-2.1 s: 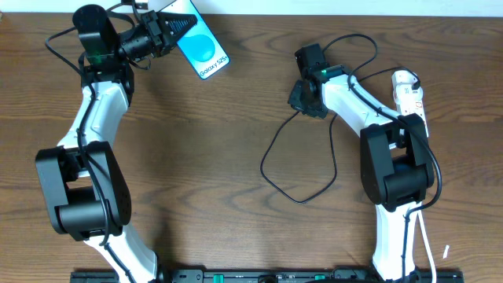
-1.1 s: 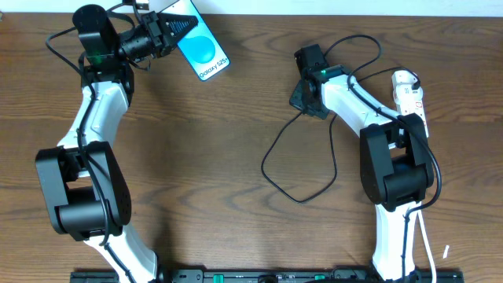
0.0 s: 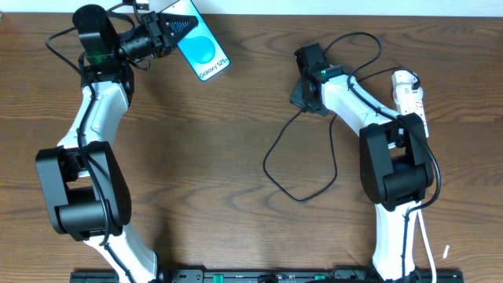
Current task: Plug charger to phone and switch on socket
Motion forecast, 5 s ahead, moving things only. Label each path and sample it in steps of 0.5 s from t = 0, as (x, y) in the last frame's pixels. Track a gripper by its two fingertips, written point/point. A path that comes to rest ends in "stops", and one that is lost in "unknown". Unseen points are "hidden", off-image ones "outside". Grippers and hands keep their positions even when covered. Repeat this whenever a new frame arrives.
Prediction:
robot's right gripper: (304, 101)/(304, 101) (252, 90)/(252, 90) (238, 96)/(238, 96) (238, 99)/(238, 99) (236, 97)/(236, 97) (225, 95)/(225, 95) (224, 91)/(224, 91) stops

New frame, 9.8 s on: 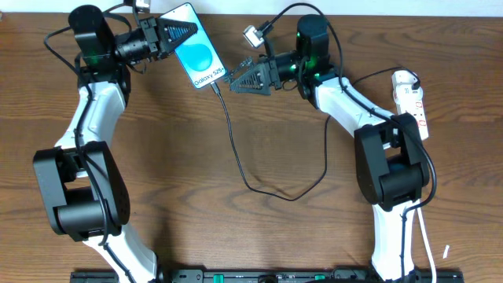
blue-screen Galaxy smartphone: (193, 46) (193, 46) (194, 50) (196, 69) (192, 84) (190, 93) (192, 101) (194, 107) stops
black charging cable: (325, 143) (325, 143) (325, 144) (325, 148) (325, 151) (326, 154) (327, 155) stops
robot's left gripper: (197, 29)/(197, 29) (197, 30)/(197, 29) (198, 35)/(198, 34) (197, 55)/(198, 54) (191, 72)/(191, 71) (188, 80)/(189, 79) (189, 89)/(190, 89) (190, 97)/(190, 97) stops
robot's right gripper: (232, 86)/(226, 78) (236, 83)/(247, 86) (245, 85)/(267, 87) (248, 87)/(271, 89) stops

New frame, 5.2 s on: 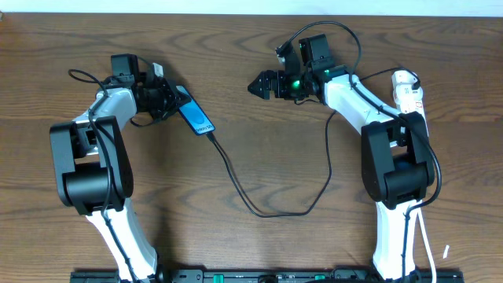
robot's left gripper: (187, 100)/(188, 100) (187, 100)/(188, 100) (186, 101)/(187, 100) (180, 103)/(183, 100) (179, 103)/(184, 99) (179, 103)/(184, 99) (178, 104)/(186, 97) (175, 104)/(188, 93) (172, 104)/(191, 88) (172, 105)/(191, 89) (164, 98)/(186, 83)

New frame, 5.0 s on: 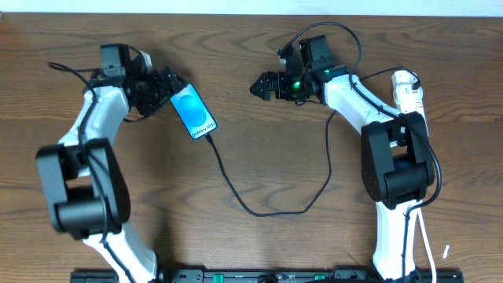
robot's left gripper: (164, 98)/(186, 83) (169, 82)/(196, 75) (185, 90)/(215, 92) (183, 90)/(214, 93) (184, 87)/(214, 90) stops
robot's right gripper: (251, 89)/(275, 91) (251, 88)/(276, 90) (254, 92)/(279, 95) (280, 72)/(311, 76) (356, 50)/(389, 64) (414, 58)/(446, 78) (427, 70)/(459, 89) (405, 84)/(436, 96) (396, 87)/(425, 99) (389, 88)/(416, 99) (389, 88)/(416, 99)

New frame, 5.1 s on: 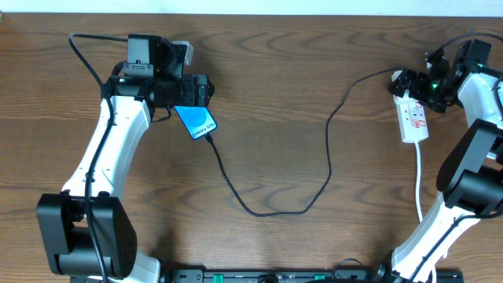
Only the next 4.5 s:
robot's right gripper: (389, 88)/(416, 99) (390, 87)/(419, 99) (390, 91)/(418, 103) (389, 88)/(416, 100) (389, 88)/(415, 101) (387, 88)/(415, 101) (386, 88)/(414, 101) (386, 87)/(413, 101) (387, 87)/(414, 102) (397, 93)/(426, 112)

